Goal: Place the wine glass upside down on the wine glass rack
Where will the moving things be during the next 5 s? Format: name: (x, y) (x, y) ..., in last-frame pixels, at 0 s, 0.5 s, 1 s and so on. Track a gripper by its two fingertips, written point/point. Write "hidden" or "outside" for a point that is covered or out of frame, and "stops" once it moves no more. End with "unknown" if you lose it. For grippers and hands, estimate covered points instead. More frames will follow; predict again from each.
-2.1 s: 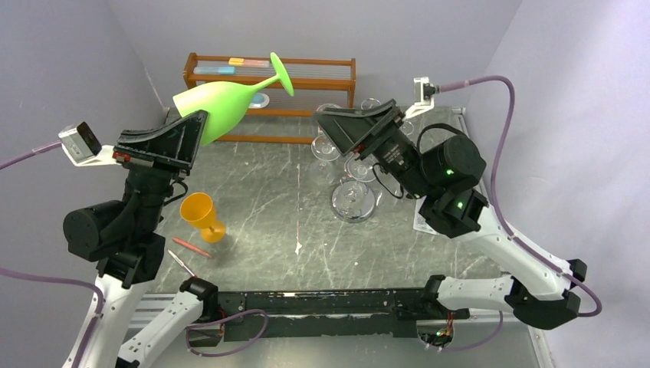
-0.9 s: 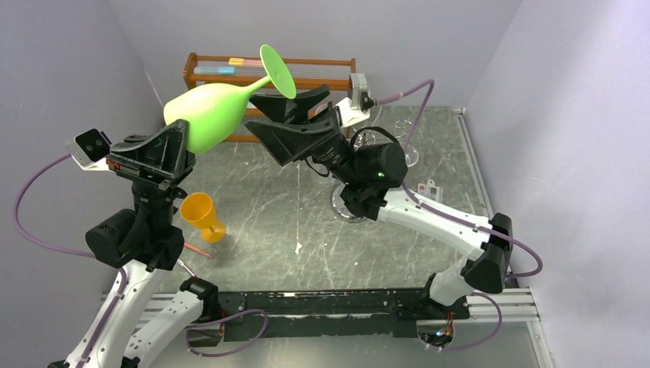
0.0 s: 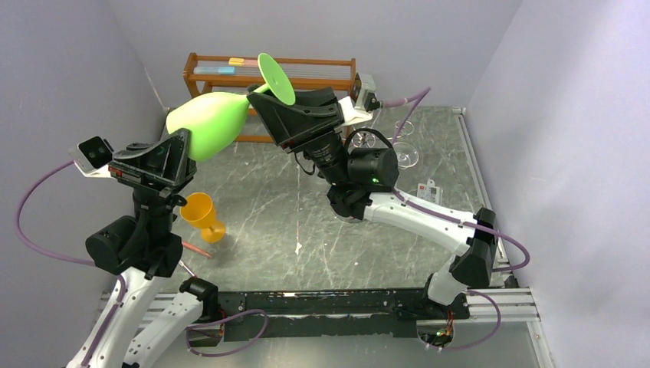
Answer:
green plastic wine glass: (218, 118) (223, 124) (259, 140) (283, 157) (272, 174) (272, 178) (271, 175) (273, 172) (267, 146) (278, 107) (320, 74)
robot's left gripper: (187, 127)/(187, 127) (204, 133)/(190, 143) (177, 160)/(181, 165) (228, 144)/(230, 150) (252, 156)/(254, 158) (239, 159)/(245, 160) (255, 162)/(258, 162) (259, 159)/(259, 159) (256, 129)/(256, 129) (259, 102)/(259, 102) (311, 57)/(311, 57)
robot's right gripper: (251, 92)/(251, 86) (254, 91)/(254, 91) (279, 109)/(279, 109) (282, 150)/(282, 149) (267, 170)/(267, 170) (264, 173)/(264, 172) (265, 171)/(265, 171) (266, 171)/(266, 170) (279, 180)/(291, 153) (291, 171)/(305, 145) (346, 152)/(363, 131)

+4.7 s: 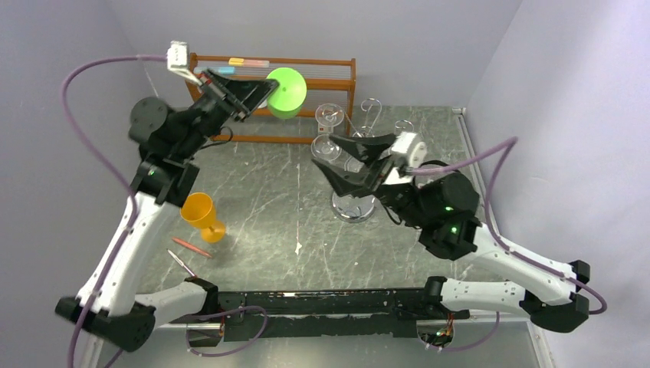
green plastic wine glass: (286, 93) (339, 63) (348, 83) (350, 90) (354, 110) (362, 116) (374, 114) (370, 109) (364, 108) (359, 114) (360, 123)
robot's left gripper: (276, 82)/(276, 82) (333, 51)/(333, 51) (349, 68)/(349, 68) (352, 71)/(353, 71) (359, 89)/(359, 89) (364, 96)/(364, 95) (380, 92)/(380, 92) (375, 85)/(375, 85) (371, 84)/(372, 84) (364, 86)/(366, 84) (349, 83)/(356, 78)
robot's right gripper: (314, 157)/(329, 136) (353, 157)/(369, 136) (366, 161)/(382, 139) (368, 162)/(384, 141) (369, 161)/(385, 141) (372, 161)/(388, 142) (374, 163)/(389, 144) stops

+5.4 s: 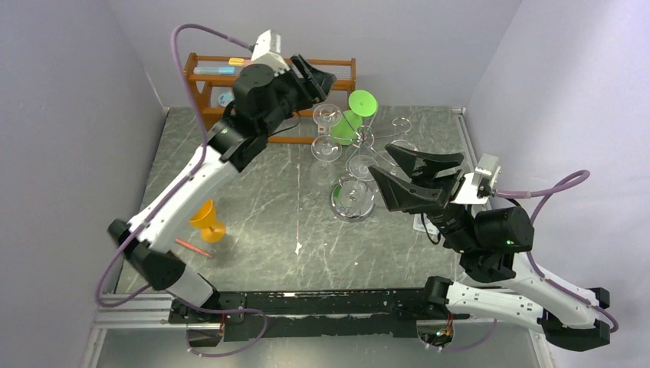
orange plastic wine glass: (202, 216) (202, 216) (202, 216) (202, 216) (202, 219) (216, 189) (220, 139) (211, 112) (219, 116) (226, 122) (224, 124)
robot's left gripper: (317, 82)/(334, 76) (227, 151)/(254, 149) (213, 202)/(243, 200) (199, 200)/(224, 195) (214, 205)/(214, 205) (226, 175)/(227, 175) (221, 135)/(222, 135) (202, 115)/(202, 115) (207, 121)/(207, 121) (212, 129)/(212, 129) (212, 137)/(212, 137)
robot's right gripper: (371, 165)/(386, 146) (366, 167)/(381, 148) (352, 173)/(366, 154) (349, 174)/(362, 155) (348, 175)/(361, 156) (348, 173)/(361, 156) (326, 153)/(337, 142) (294, 128)/(304, 129) (263, 105)/(268, 110) (259, 99)/(260, 102) (249, 95)/(250, 98)

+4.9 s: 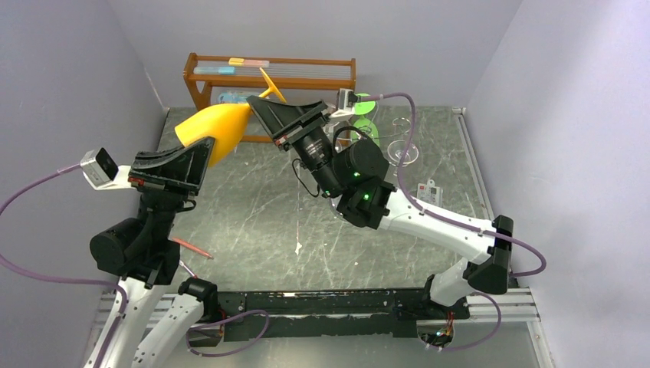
orange plastic wine glass: (222, 123) (231, 131) (247, 153) (259, 171) (260, 175) (253, 173) (247, 170) (244, 172) (243, 167) (248, 118) (328, 57)
robot's left gripper: (211, 136)/(211, 136) (212, 139)/(213, 148) (180, 159)/(192, 150) (211, 150)/(223, 146) (246, 160)/(252, 160) (253, 165)/(253, 165) (233, 163)/(233, 163) (233, 167)/(233, 167) (230, 166)/(230, 166) (203, 165)/(218, 171) (202, 161)/(224, 171)
robot's right gripper: (251, 96)/(252, 99) (247, 100)/(248, 100) (257, 124)/(257, 124) (258, 167)/(259, 166) (259, 170)/(259, 170) (255, 179)/(258, 172) (261, 199)/(269, 175) (253, 174)/(263, 163) (249, 169)/(249, 169) (248, 140)/(248, 140) (318, 47)/(318, 47)

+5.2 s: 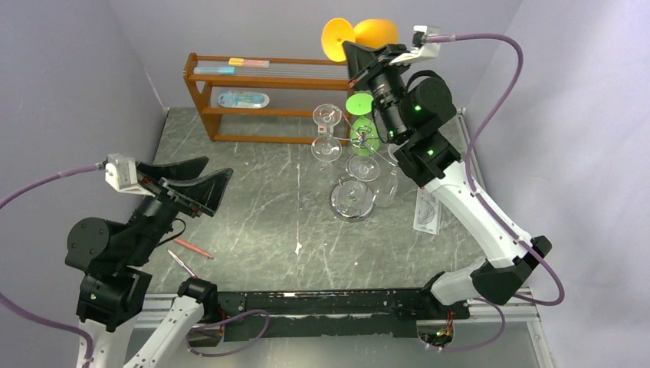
orange plastic wine glass: (362, 39) (402, 72) (397, 98) (391, 111) (387, 121) (391, 127) (395, 132) (404, 135) (408, 139) (402, 143) (398, 143)
robot's left gripper: (206, 158)/(229, 168) (215, 155)/(238, 166) (216, 151)/(241, 161) (216, 152)/(241, 162) (216, 153)/(241, 163) (212, 154)/(239, 162) (210, 151)/(236, 159) (211, 151)/(237, 159) (211, 151)/(237, 159) (211, 151)/(237, 159) (196, 162)/(227, 163)
robot's right gripper: (348, 40)/(348, 40) (409, 66)/(409, 66) (396, 89)/(396, 89) (391, 101)/(391, 101) (387, 112)/(387, 112) (389, 119)/(389, 119) (395, 119)/(395, 119) (404, 121)/(404, 121) (411, 119)/(411, 119) (410, 112)/(419, 125) (439, 129)/(455, 144)

